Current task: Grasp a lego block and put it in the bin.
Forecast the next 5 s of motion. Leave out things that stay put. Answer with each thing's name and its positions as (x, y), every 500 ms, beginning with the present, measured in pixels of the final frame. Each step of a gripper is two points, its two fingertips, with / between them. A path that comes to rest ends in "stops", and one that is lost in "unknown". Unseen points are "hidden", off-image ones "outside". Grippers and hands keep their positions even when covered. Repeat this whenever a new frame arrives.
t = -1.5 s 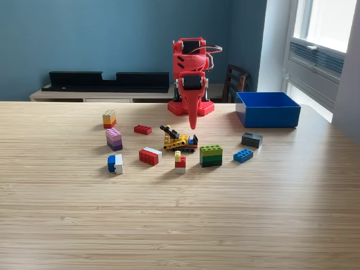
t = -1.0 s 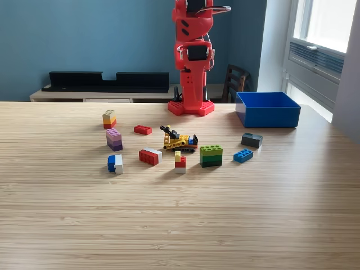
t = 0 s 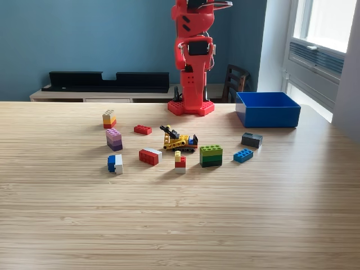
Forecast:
gripper: (200, 100)/(199, 100) (192, 87)/(181, 81) (162, 87)/(140, 81) (139, 101)/(112, 100) (136, 115)/(105, 117) (129, 131)/(96, 135) (122, 145)/(87, 149) (129, 160)/(99, 165) (127, 163)/(101, 166) (125, 167)/(107, 169) (125, 167)/(116, 168)

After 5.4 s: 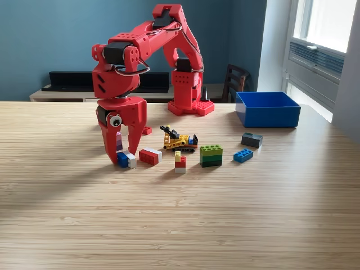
blue and white lego block: (127, 160) (127, 132) (207, 105) (252, 91) (260, 101) (259, 110) stops
gripper: (132, 164)/(124, 166) (127, 135)/(119, 137) (201, 106)/(199, 109) (255, 93)/(260, 96) (260, 86)/(265, 88) (260, 86)/(277, 92) (245, 93)/(245, 93) (182, 98)/(182, 98) (181, 99)/(181, 99) (179, 100)/(179, 100) (183, 108)/(183, 108)

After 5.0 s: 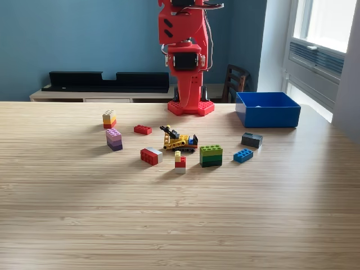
dark gray lego block: (252, 140) (252, 140) (252, 140) (252, 140) (252, 140) (252, 140) (252, 140) (251, 140) (245, 138) (245, 135) (251, 123)
gripper: (183, 108)/(183, 108) (203, 108)/(203, 108) (219, 112)/(219, 112) (224, 116)/(233, 120) (231, 113)/(249, 119) (230, 113)/(252, 119) (233, 122)/(257, 128) (235, 126)/(262, 129) (229, 139)/(253, 149) (236, 144)/(246, 148) (237, 144)/(246, 148)

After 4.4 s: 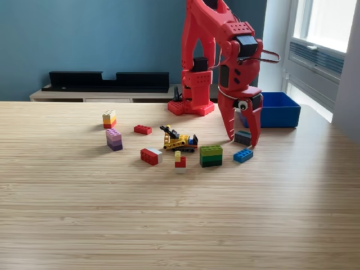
dark gray lego block: (244, 138) (250, 126) (256, 114) (264, 99) (273, 82) (274, 79) hidden hidden hidden hidden hidden
gripper: (234, 143)/(248, 149) (237, 144)/(247, 148) (239, 127)/(247, 132) (258, 102)/(268, 105) (268, 86)/(279, 88) (269, 83)/(291, 86) (268, 85)/(278, 87) (237, 99)/(237, 99) (179, 107)/(179, 107) stops

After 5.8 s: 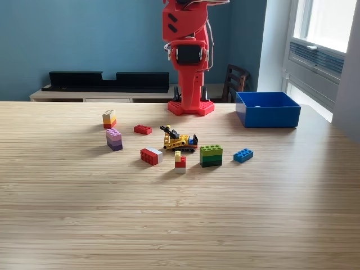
green lego stack: (211, 156) (211, 156) (211, 155) (212, 155) (213, 155) (214, 155) (212, 150) (221, 127) (258, 89) (270, 84) (268, 98)
gripper: (187, 111)/(187, 112) (199, 116)/(202, 117) (198, 141)/(201, 148) (198, 152)/(201, 161) (202, 158)/(205, 166) (212, 160)/(213, 165) (213, 160)/(214, 162) (219, 139)/(219, 142) (264, 89)/(267, 90) (269, 86)/(273, 87) (267, 84)/(280, 86)

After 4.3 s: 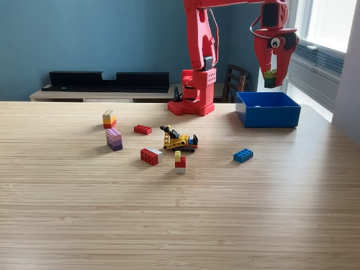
green lego stack: (271, 79) (269, 93) (267, 106) (266, 112) stops
gripper: (271, 86)/(275, 87) (268, 84)/(272, 85) (268, 84)/(284, 86) (257, 92)/(257, 92) (196, 98)/(196, 98) (182, 96)/(182, 96) (182, 96)/(182, 96) (168, 99)/(168, 99) (137, 102)/(137, 102) (129, 110)/(120, 109) (138, 118)/(126, 116)

